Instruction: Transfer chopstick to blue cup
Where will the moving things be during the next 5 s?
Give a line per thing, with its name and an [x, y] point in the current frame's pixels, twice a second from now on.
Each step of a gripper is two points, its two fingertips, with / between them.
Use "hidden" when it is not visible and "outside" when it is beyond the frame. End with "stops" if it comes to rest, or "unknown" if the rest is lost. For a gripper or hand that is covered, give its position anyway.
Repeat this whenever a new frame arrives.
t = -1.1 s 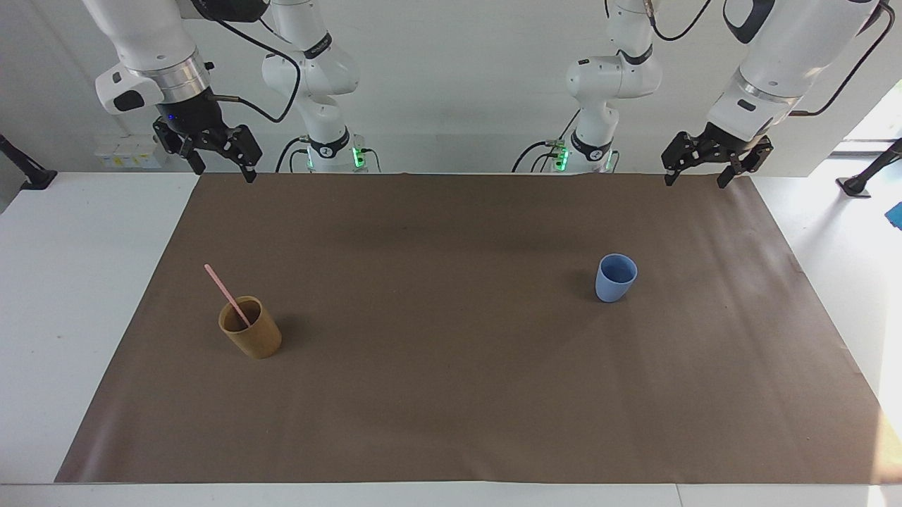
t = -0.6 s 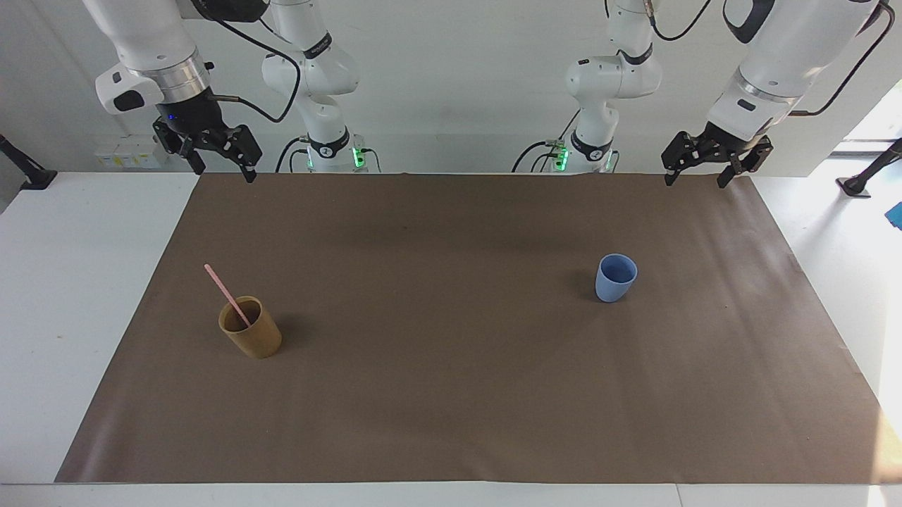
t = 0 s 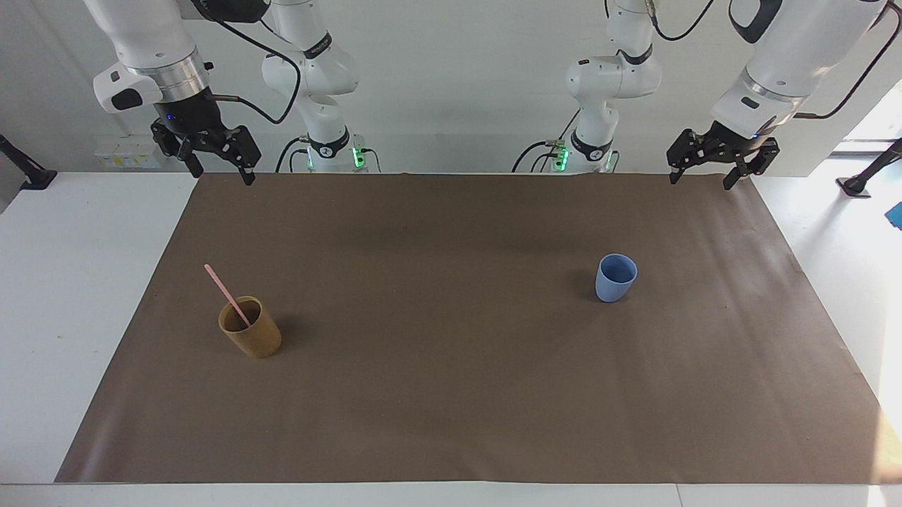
blue cup: [616, 277] [616, 277] [616, 277] [616, 278] [618, 280] [602, 271] [480, 262] [443, 266] [436, 271] stops
pink chopstick: [234, 304] [234, 304] [234, 304] [234, 304] [234, 304] [234, 304] [236, 305] [237, 306] [234, 285] [259, 248] [330, 231]
robot's left gripper: [674, 180]/[724, 185] [660, 232]/[706, 234] [632, 263]/[672, 263] [628, 279]/[651, 279] [638, 280]/[640, 280] [566, 256]/[568, 256] [478, 255]/[480, 255] [455, 263]/[457, 263] [443, 269]/[461, 270] [476, 268]/[518, 265] [576, 255]/[621, 254]
robot's right gripper: [200, 175]/[249, 182] [200, 187]/[250, 192] [196, 199]/[247, 201] [187, 232]/[234, 231] [186, 259]/[224, 255] [207, 268]/[216, 267] [205, 271]/[215, 270] [215, 272]/[219, 272] [203, 256]/[207, 255] [220, 196]/[224, 195] [348, 184]/[353, 185]

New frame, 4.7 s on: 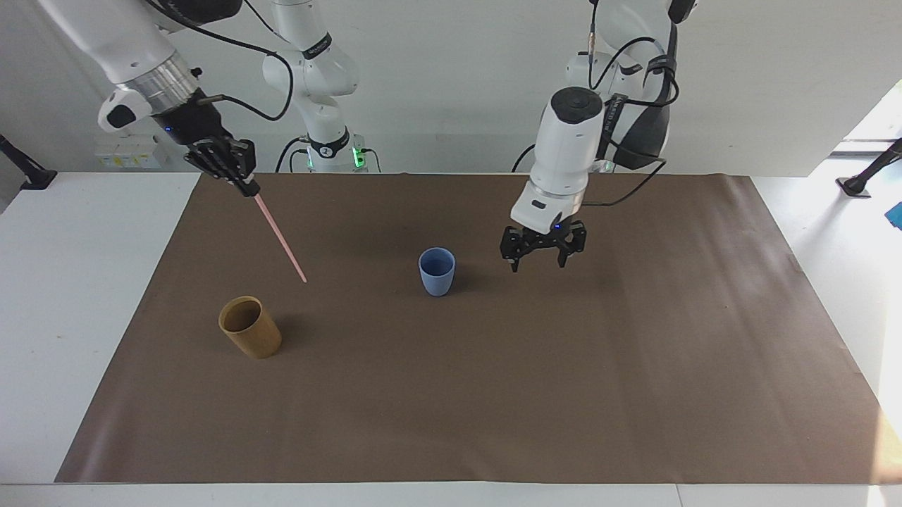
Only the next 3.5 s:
pink chopstick: [278, 234] [359, 229] [437, 225] [436, 242] [431, 246] stops
robot's left gripper: [516, 269]/[559, 265] [604, 244]/[650, 244] [656, 214]/[703, 216] [689, 175]/[738, 178] [687, 167]/[737, 172] stops
robot's right gripper: [251, 192]/[255, 192] [386, 178]/[390, 178] [427, 191]/[431, 191] [430, 212]/[434, 213] [404, 219]/[434, 222] [311, 223]/[353, 228] [224, 179]/[271, 185] [215, 163]/[265, 169]

